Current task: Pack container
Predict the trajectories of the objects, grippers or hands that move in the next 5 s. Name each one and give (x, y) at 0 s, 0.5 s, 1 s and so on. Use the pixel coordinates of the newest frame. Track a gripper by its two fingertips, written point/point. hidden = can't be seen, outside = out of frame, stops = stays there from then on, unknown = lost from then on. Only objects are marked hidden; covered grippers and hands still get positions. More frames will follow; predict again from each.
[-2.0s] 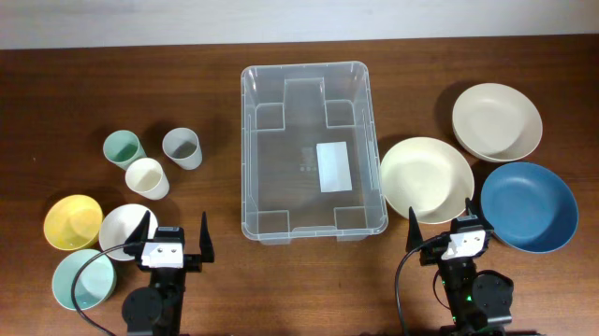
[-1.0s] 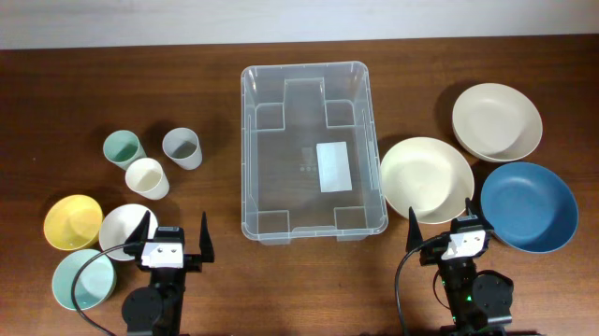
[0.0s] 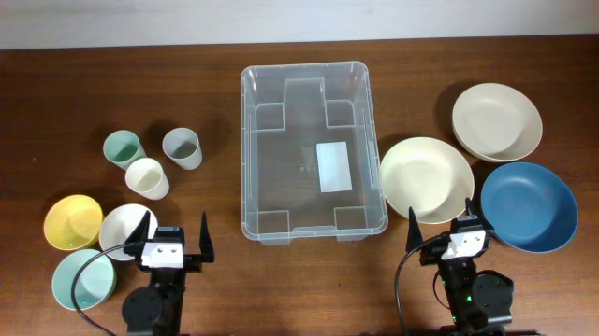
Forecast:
robot's left gripper: (150, 212)/(203, 213) (150, 212)/(203, 213) (150, 212)/(203, 213) (152, 212)/(202, 211) (142, 186)/(196, 182) (142, 152)/(195, 146) (141, 143)/(194, 137) stops
robot's right gripper: (412, 209)/(461, 201) (412, 209)/(461, 201) (414, 208)/(463, 204) (421, 212)/(469, 216) (453, 188)/(505, 204) (549, 203)/(577, 249) (568, 230)/(582, 278) (542, 216)/(553, 254) (530, 216)/(542, 245) (535, 228)/(545, 255) (535, 237)/(539, 248)

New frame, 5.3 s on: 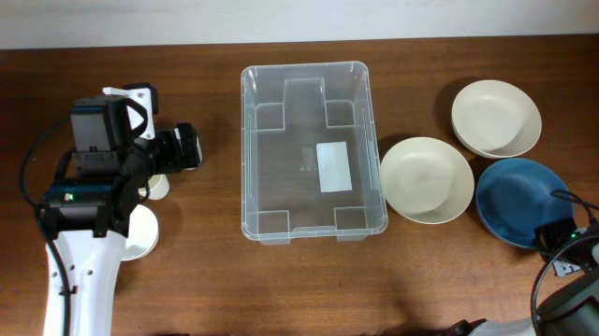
blue bowl: (524, 203) (540, 187) (439, 119) (354, 114) (312, 132) (314, 147) stops
large beige bowl: (496, 119) (496, 119) (496, 119) (496, 119) (496, 119) (496, 119) (496, 119) (496, 119) (496, 119) (485, 120) (487, 79)
robot's right gripper: (536, 242)/(536, 242) (546, 235)/(546, 235) (487, 134)/(487, 134) (369, 106)/(369, 106) (344, 113)/(351, 112) (375, 76)/(402, 76) (547, 101)/(572, 131) (505, 141)/(524, 168) (498, 151)/(505, 161) (502, 155)/(502, 155) (512, 117)/(512, 117)

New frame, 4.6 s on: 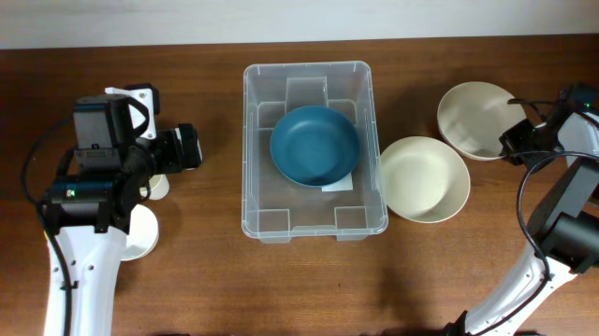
large beige bowl: (482, 120) (489, 69) (358, 96) (309, 120) (314, 143) stops
large cream bowl: (424, 179) (424, 179) (424, 179) (424, 179) (424, 179) (424, 179) (424, 179) (424, 179) (422, 179) (420, 174) (417, 168)
robot's right gripper: (501, 154)/(501, 154) (515, 92)/(515, 92) (362, 92)/(362, 92) (348, 109)/(359, 109) (485, 81)/(516, 101) (500, 154)/(524, 184) (443, 194)/(465, 217) (443, 202)/(457, 217) (449, 212)/(450, 212) (461, 184)/(461, 184) (485, 148)/(496, 160)

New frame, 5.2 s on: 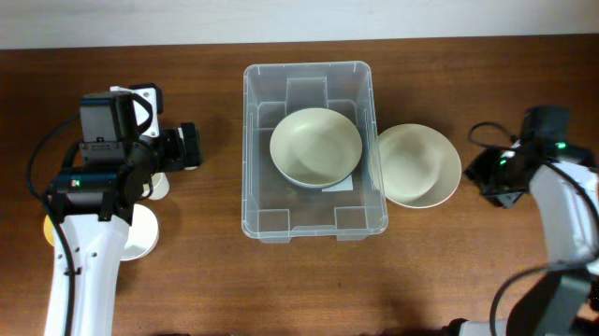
large beige bowl: (315, 147) (315, 147) (315, 147) (315, 147) (315, 147) (315, 147) hidden hidden hidden (309, 133) (309, 133)
large cream bowl: (416, 166) (416, 165) (414, 162) (402, 145) (331, 153) (314, 145) (314, 140) (311, 133) (309, 126) stops
robot's right gripper: (463, 175)/(477, 189) (433, 188)/(446, 199) (440, 190)/(441, 190) (487, 115)/(487, 115) (359, 138)/(359, 138) (356, 131)/(373, 128) (342, 173)/(342, 173) (331, 197)/(331, 197) (335, 177)/(335, 177) (328, 88)/(328, 88) (329, 70)/(329, 70)

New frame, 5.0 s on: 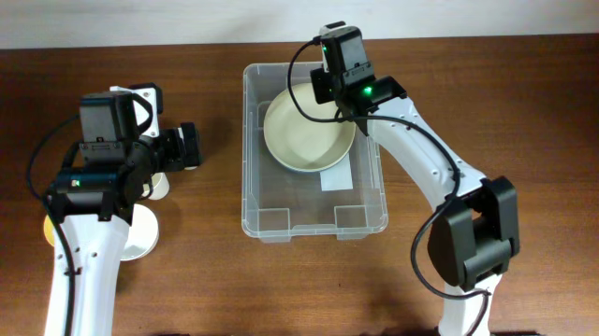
robot's left gripper: (145, 142)/(197, 135) (148, 143)/(199, 137) (149, 143)/(199, 137) (147, 143)/(198, 137) (147, 143)/(198, 137) (151, 131)/(193, 126) (189, 137)/(222, 134) (197, 150)/(221, 148) (207, 147)/(207, 147) (222, 101)/(222, 101) (334, 162)/(335, 162)
robot's right gripper: (329, 70)/(329, 70) (325, 77)/(325, 77) (329, 82)/(329, 82) (329, 90)/(329, 90) (354, 76)/(404, 70) (455, 134)/(503, 155) (443, 155)/(488, 175) (443, 153)/(488, 174) (443, 153)/(488, 174) (448, 154)/(494, 175) (498, 164)/(540, 196)

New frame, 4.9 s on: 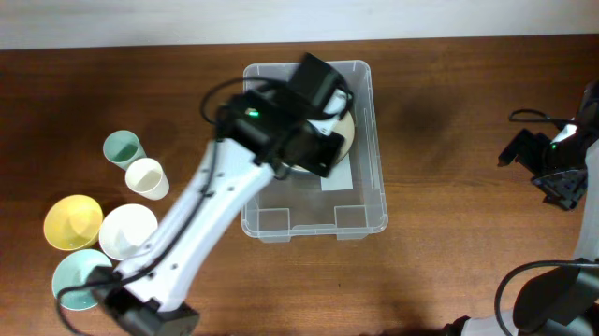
cream cup: (147, 178) (147, 178) (147, 178) (147, 178) (147, 178) (147, 178) (151, 176) (157, 172) (198, 177) (263, 187) (329, 197)
robot's left gripper: (323, 152)/(323, 152) (355, 183)/(355, 183) (348, 199)/(369, 199) (321, 144)/(363, 146) (126, 139)/(171, 116) (139, 187)/(178, 165) (149, 177)/(184, 160) (171, 169)/(171, 169) (232, 118)/(232, 117) (355, 179)/(356, 180) (349, 195)/(375, 201)

